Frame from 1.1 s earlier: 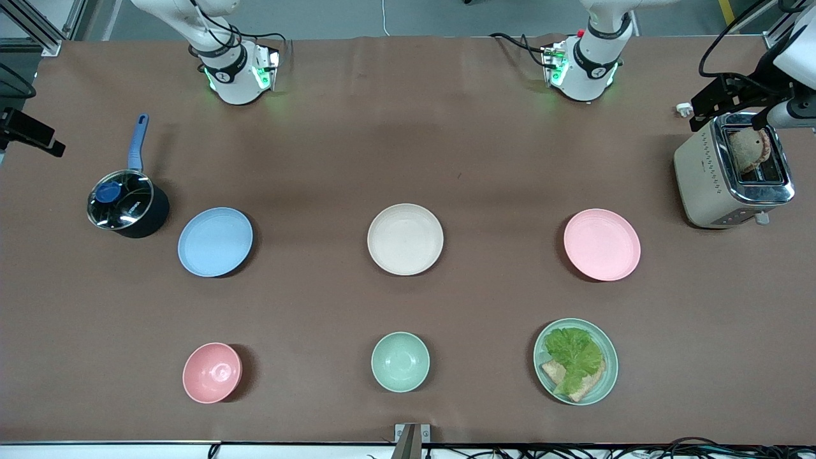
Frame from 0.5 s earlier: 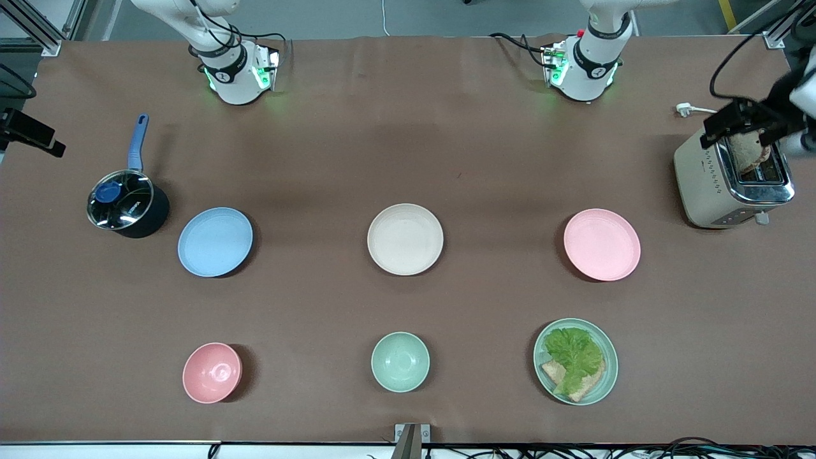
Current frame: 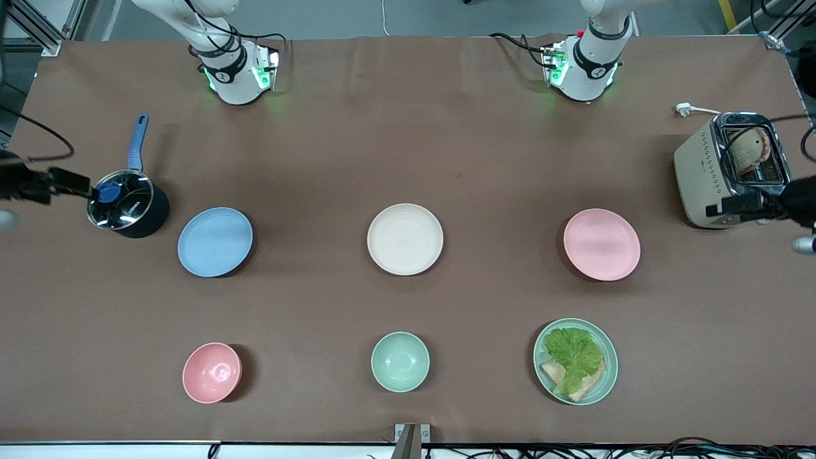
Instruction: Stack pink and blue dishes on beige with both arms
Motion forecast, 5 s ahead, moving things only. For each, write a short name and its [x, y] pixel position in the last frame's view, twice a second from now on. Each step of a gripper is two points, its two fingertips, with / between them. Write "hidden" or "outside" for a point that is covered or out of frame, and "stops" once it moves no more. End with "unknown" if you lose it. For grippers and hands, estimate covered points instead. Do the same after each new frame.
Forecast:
blue plate: [216, 242] [216, 242] [216, 242] [216, 242] [216, 242] [211, 242] [203, 241] [202, 244] [229, 251] [280, 257] [334, 240]
pink plate: [602, 245] [602, 245] [602, 245] [602, 245] [602, 245] [582, 246] [542, 248] [485, 248] [432, 245] [412, 240] [413, 236]
robot's left gripper: [708, 212]/[739, 216] [674, 240]/[695, 248] [650, 249]/[666, 258] [635, 250]/[644, 255] [630, 252]/[636, 256] [631, 254]/[632, 255] [605, 250]/[606, 251] [522, 243]/[524, 243] [451, 236]/[452, 236] [443, 235]/[444, 235] [444, 231]/[447, 231]
robot's right gripper: [52, 198]/[96, 195] [98, 234]/[134, 225] [141, 255]/[166, 245] [164, 251]/[186, 242] [176, 249]/[192, 242] [185, 248]/[193, 244] [187, 248]/[188, 247] [155, 244]/[156, 244] [195, 248]/[196, 248] [242, 253]/[244, 253] [297, 235]/[299, 235]

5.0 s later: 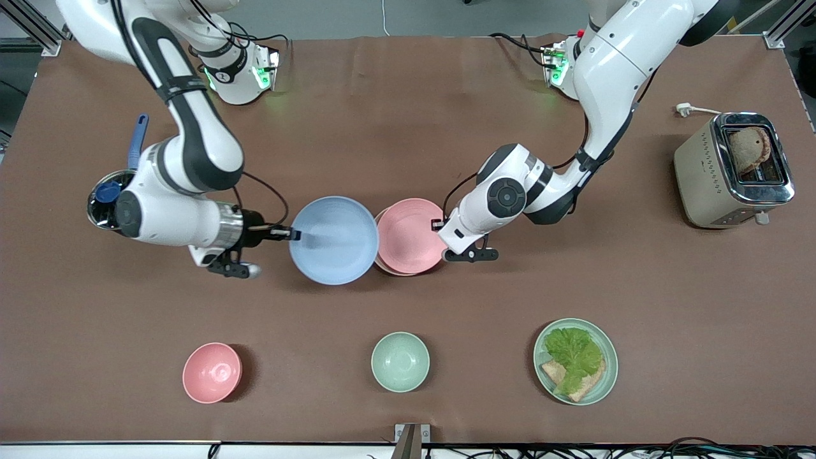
blue plate: [334, 240] [354, 232] [374, 234] [395, 235] [405, 235] stops
robot's left gripper: [444, 231]/[447, 231] [436, 236]/[460, 236] [530, 261]/[572, 255] [642, 267]/[693, 261] [686, 197]/[748, 197] [717, 147]/[780, 150] [708, 127]/[769, 130] [700, 123]/[760, 126] [695, 131]/[754, 133] stops
robot's right gripper: [297, 235]/[299, 235] [319, 228]/[321, 228] [348, 230]/[350, 231] [367, 233]/[369, 233] [371, 227]/[373, 227] [364, 228]/[378, 228] [322, 233]/[350, 234] [190, 229]/[225, 232] [58, 192]/[106, 201] [6, 148]/[60, 159] [1, 150]/[54, 162]

